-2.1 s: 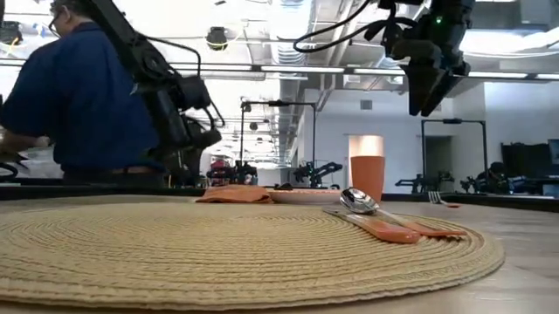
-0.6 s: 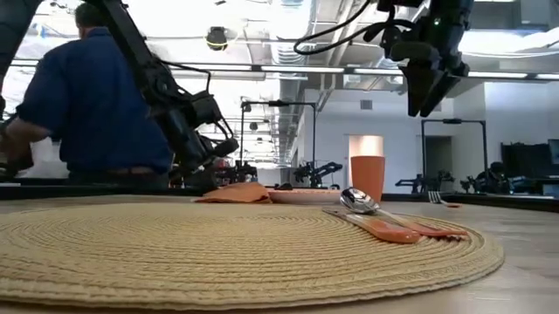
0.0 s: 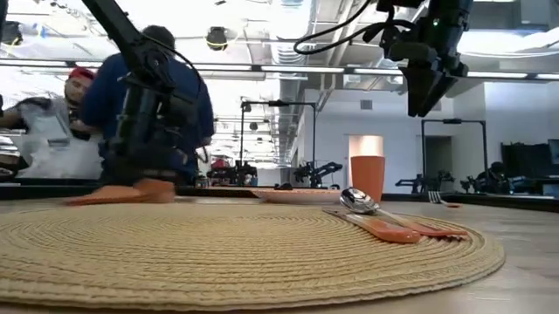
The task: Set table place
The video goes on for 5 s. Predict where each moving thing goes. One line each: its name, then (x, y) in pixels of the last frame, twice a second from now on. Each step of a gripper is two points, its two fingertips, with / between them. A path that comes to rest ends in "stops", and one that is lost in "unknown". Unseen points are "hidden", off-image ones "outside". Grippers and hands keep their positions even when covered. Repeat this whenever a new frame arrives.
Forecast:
orange cloth napkin: (124, 194) (65, 195) (73, 195) (79, 195) (79, 195) (79, 195) (75, 195) (66, 196) (56, 196) (51, 196) (50, 196)
left gripper: (131, 188)/(140, 187) (94, 188)/(105, 185) (100, 187)/(116, 184) (97, 178)/(116, 177) (77, 155)/(96, 156) (35, 147)/(49, 145) (0, 157)/(4, 155) outside outside outside outside
right gripper: (411, 116)/(422, 117) (411, 116)/(422, 117) (403, 113)/(414, 115) (397, 112)/(409, 114) (399, 113)/(410, 115) stops

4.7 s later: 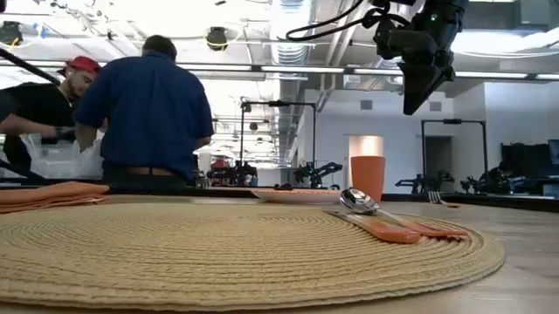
orange cup: (368, 179) (368, 179) (368, 179) (368, 179) (368, 179) (367, 179) (362, 177) (358, 173) (382, 151) (397, 155) (388, 167)
left gripper: outside outside (0, 197)/(13, 195) (39, 163)/(51, 161) (88, 119)/(98, 117) (134, 85)/(141, 83) (165, 89)/(171, 86) (178, 90)/(184, 87) stops
right gripper: (405, 114)/(411, 115) (400, 115)/(405, 116) (400, 116)/(405, 117) (398, 117)/(404, 118) (396, 118)/(403, 119) (391, 123)/(400, 125) (374, 147)/(388, 150) (370, 163)/(379, 165) (395, 139)/(400, 141) (404, 136)/(410, 137) (393, 147)/(399, 148)

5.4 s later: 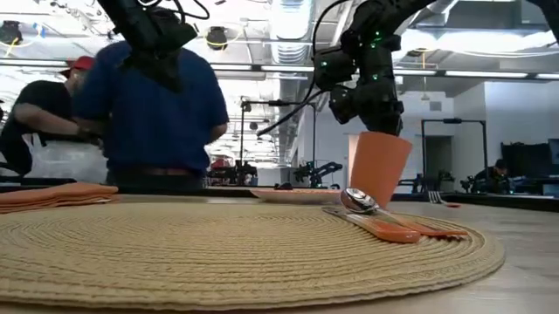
orange cup: (378, 169) (370, 172) stops
left gripper: (175, 93)/(181, 91) (177, 90)/(183, 88) (188, 100)/(197, 98) (207, 135)/(221, 130) (225, 169)/(245, 163) (234, 183)/(250, 175) (247, 194)/(255, 184) (249, 196)/(257, 186) (246, 196)/(257, 186) (251, 200)/(265, 187) (254, 198)/(269, 186)
right gripper: (384, 149)/(390, 150) (364, 139)/(372, 140) (342, 130)/(348, 132) (339, 147)/(348, 149) (336, 164)/(348, 166) (348, 172)/(361, 175) (353, 181)/(365, 188) (350, 181)/(363, 192) (348, 182)/(361, 193) (340, 188)/(353, 197) (325, 188)/(341, 196)

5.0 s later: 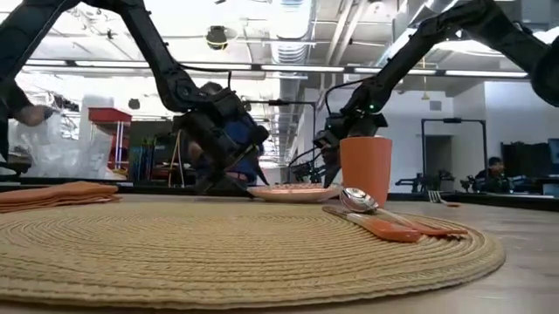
orange patterned plate: (296, 193) (297, 185) (300, 183) (301, 179) (296, 161) (287, 136) (278, 117) (259, 94) (237, 101) (219, 118) (194, 141)
left gripper: (254, 198)/(269, 186) (255, 193)/(271, 184) (260, 190)/(268, 187) (260, 186)/(268, 183) (255, 168)/(262, 165) (243, 143)/(250, 141) (228, 125)/(236, 123) (198, 99)/(205, 96) (164, 102)/(172, 99) (132, 121)/(139, 119) (92, 138)/(99, 136)
right gripper: (325, 188)/(341, 196) (321, 185)/(332, 189) (324, 184)/(331, 186) (326, 180)/(333, 182) (324, 163)/(331, 164) (314, 139)/(322, 140) (309, 119)/(316, 120) (297, 99)/(305, 101) (289, 108)/(296, 109) (285, 118)/(292, 120) (277, 135)/(284, 137)

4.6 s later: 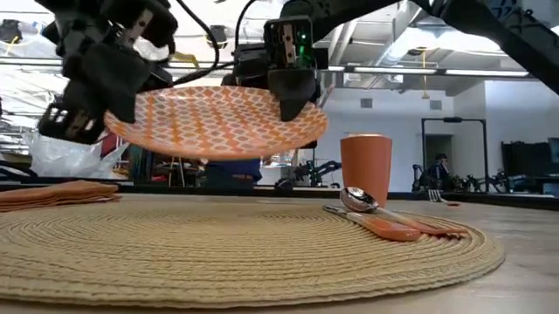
orange patterned plate: (216, 122) (189, 145) (195, 173) (160, 194) (154, 204) stops
orange-handled fork: (443, 201) (443, 201) (443, 201) (443, 201) (443, 201) (443, 201) (443, 201) (443, 201) (442, 201) (441, 201) (406, 178)
round woven placemat: (223, 253) (223, 253) (223, 253) (222, 252) (208, 248) stops
orange-handled knife: (376, 226) (376, 226) (376, 226) (376, 226) (358, 226) (346, 228) stops
orange-handled spoon: (393, 215) (393, 215) (393, 215) (393, 215) (383, 215) (376, 215) stops
left gripper: (125, 125)/(132, 123) (83, 141)/(90, 139) (82, 168)/(90, 167) (56, 197)/(64, 195) (47, 206)/(62, 192) (107, 168)/(117, 163) (185, 128)/(197, 124) (203, 121)/(215, 116) (200, 123)/(213, 118) (198, 125)/(210, 120) (208, 121)/(219, 114)
right gripper: (284, 120)/(291, 122) (276, 139)/(283, 140) (283, 158)/(289, 160) (277, 172)/(285, 181) (273, 189)/(282, 198) (283, 159)/(290, 160) (335, 130)/(345, 127) (401, 164)/(414, 165) (416, 181)/(425, 181) (430, 197)/(437, 198) (401, 181)/(406, 182)

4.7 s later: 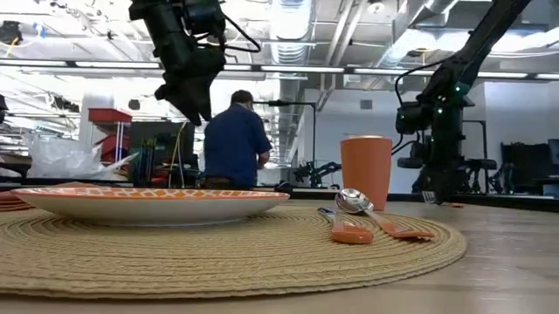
orange-handled fork: (441, 201) (382, 163) (323, 125) (284, 102) (276, 103) (268, 104) (271, 107) (273, 110) (274, 110) (274, 111) (274, 106)
left gripper: (197, 126)/(209, 121) (215, 119)/(226, 109) (233, 112)/(243, 96) (244, 107)/(253, 90) (243, 106)/(253, 94) (242, 105)/(252, 98) (250, 109)/(258, 102) (250, 110)/(258, 102) (254, 105)/(261, 98) (257, 101)/(263, 95) (253, 99)/(260, 94)
right gripper: (436, 204)/(441, 205) (378, 165)/(383, 166) (320, 126)/(325, 127) (282, 102)/(287, 104) (274, 103)/(279, 104) (266, 103)/(271, 105) (269, 108)/(273, 110) (271, 109)/(275, 112) (270, 109)/(275, 112) (270, 109)/(275, 112) (269, 105)/(274, 107)

